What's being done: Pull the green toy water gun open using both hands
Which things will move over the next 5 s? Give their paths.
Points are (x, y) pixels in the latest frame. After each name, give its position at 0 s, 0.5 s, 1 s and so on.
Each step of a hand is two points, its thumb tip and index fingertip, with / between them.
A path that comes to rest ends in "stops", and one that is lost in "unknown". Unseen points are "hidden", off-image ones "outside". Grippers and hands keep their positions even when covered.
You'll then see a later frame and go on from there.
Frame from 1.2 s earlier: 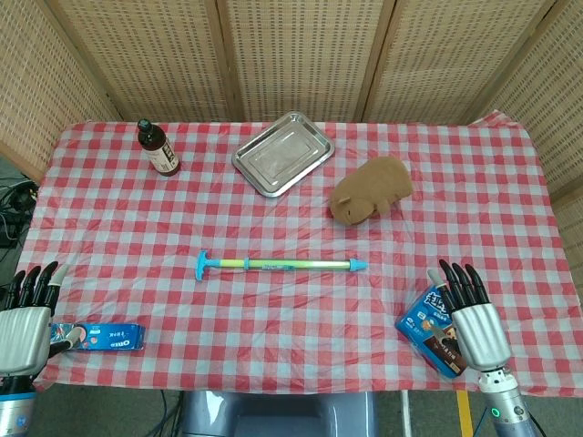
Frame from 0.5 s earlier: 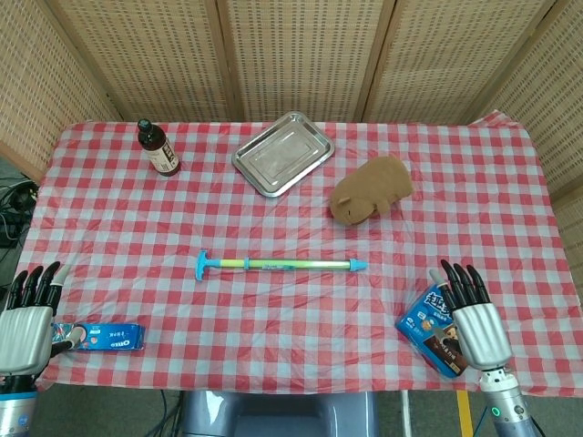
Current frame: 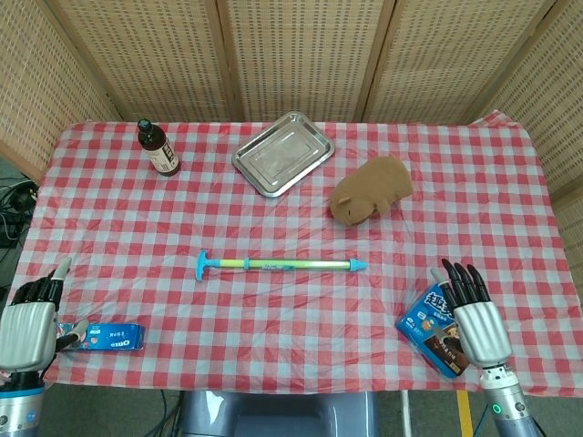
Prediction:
green toy water gun: (281, 265) (281, 265) (281, 265) (281, 265) (281, 265) (281, 265) (281, 267) (281, 271) (277, 253) (276, 237) (282, 235)
left robot hand: (87, 321)/(69, 259) (128, 283)/(128, 262) (174, 254)/(176, 237) (203, 255)/(206, 240) (213, 263)/(217, 247) (219, 270)/(224, 254) (218, 269)/(223, 253) (218, 266)/(222, 252) (210, 251)/(213, 239) (203, 239)/(207, 227) (206, 237)/(211, 223)
right robot hand: (437, 331)/(433, 269) (447, 337)/(437, 267) (453, 330)/(448, 259) (453, 327)/(450, 257) (454, 326)/(451, 256) (455, 326)/(452, 255) (454, 327)/(451, 256) (454, 329)/(450, 257) (440, 314)/(440, 247) (419, 292)/(418, 241) (389, 276)/(389, 234)

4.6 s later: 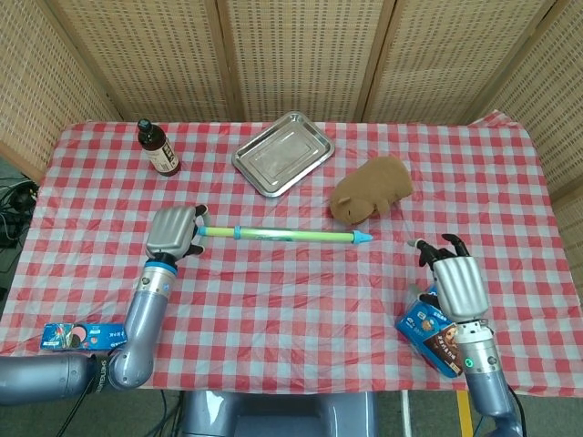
green toy water gun: (278, 235) (283, 235) (289, 239) (291, 242) (292, 245) (292, 248) (297, 250) (295, 245) (289, 240) (280, 237) (277, 237)
left robot hand: (203, 238)/(208, 225) (207, 237)/(212, 223) (213, 241)/(217, 227) (215, 242)/(218, 229) (215, 244)/(218, 230) (216, 247)/(219, 233) (224, 251)/(227, 238) (212, 248)/(215, 235) (187, 240)/(189, 227) (159, 234)/(160, 222) (143, 233)/(144, 221)
right robot hand: (412, 287)/(409, 242) (383, 273)/(384, 232) (371, 271)/(373, 237) (366, 268)/(367, 239) (368, 265)/(370, 243) (369, 263)/(371, 246) (368, 260)/(369, 246) (376, 256)/(378, 241) (389, 253)/(390, 238) (399, 254)/(400, 239) (407, 256)/(408, 240)

